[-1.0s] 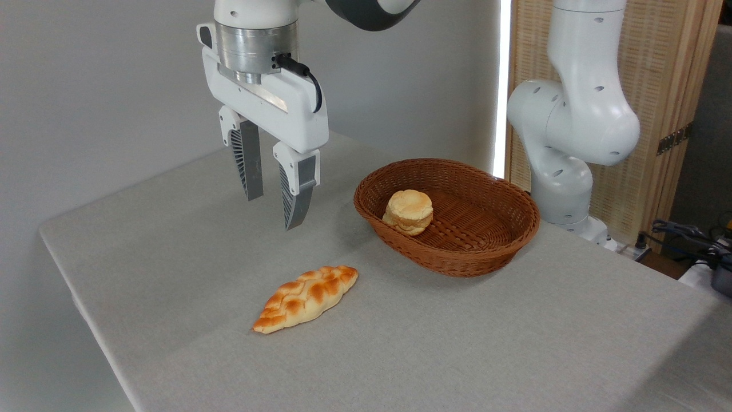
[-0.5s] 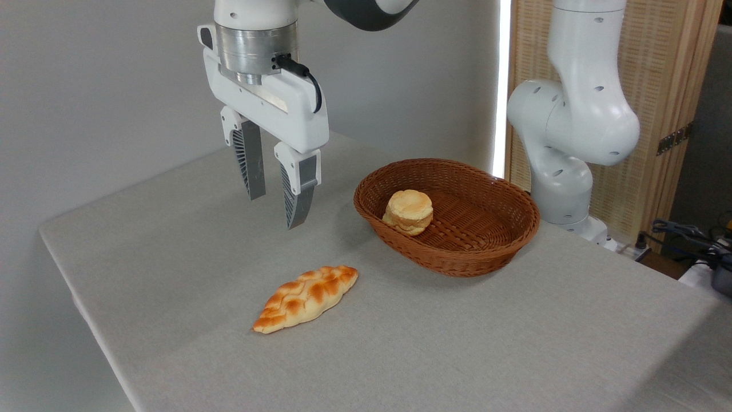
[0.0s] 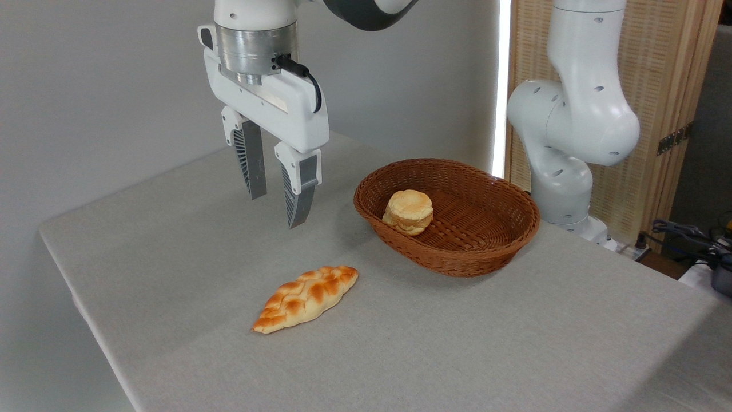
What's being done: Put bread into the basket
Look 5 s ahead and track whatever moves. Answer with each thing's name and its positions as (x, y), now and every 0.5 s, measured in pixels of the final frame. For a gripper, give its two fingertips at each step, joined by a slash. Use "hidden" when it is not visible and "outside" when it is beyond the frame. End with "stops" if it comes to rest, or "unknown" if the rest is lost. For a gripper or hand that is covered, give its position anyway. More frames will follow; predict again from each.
robot gripper: (258, 197)/(296, 225) (260, 197)/(298, 225) (261, 197)/(299, 225) (261, 197)/(298, 225) (260, 200)/(297, 229) (263, 215)/(299, 245) (274, 244)/(304, 272) (285, 273)/(310, 300) (292, 291)/(312, 315) (292, 290)/(309, 312) (293, 290)/(307, 308)

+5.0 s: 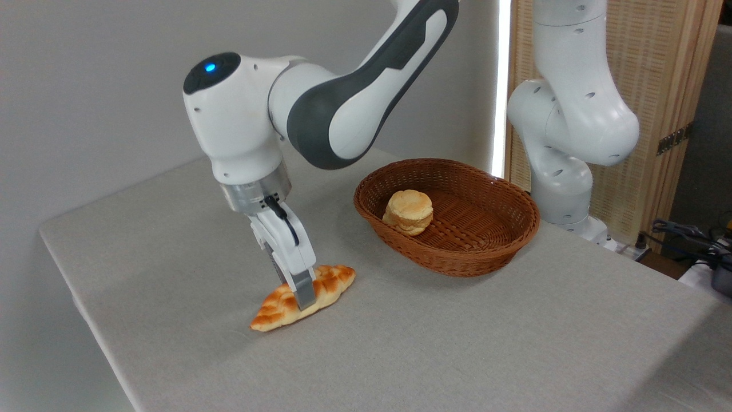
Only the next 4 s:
braided golden bread loaf: (303, 296) (299, 239) (367, 196) (412, 201) (437, 215) (441, 223) stops
robot gripper: (293, 290)/(307, 308) (288, 231)/(304, 248) (356, 190)/(375, 206) (397, 192)/(424, 210) (411, 191)/(447, 214) (372, 178)/(409, 207) (308, 182)/(341, 212) (275, 198)/(306, 228) (267, 200)/(297, 228)

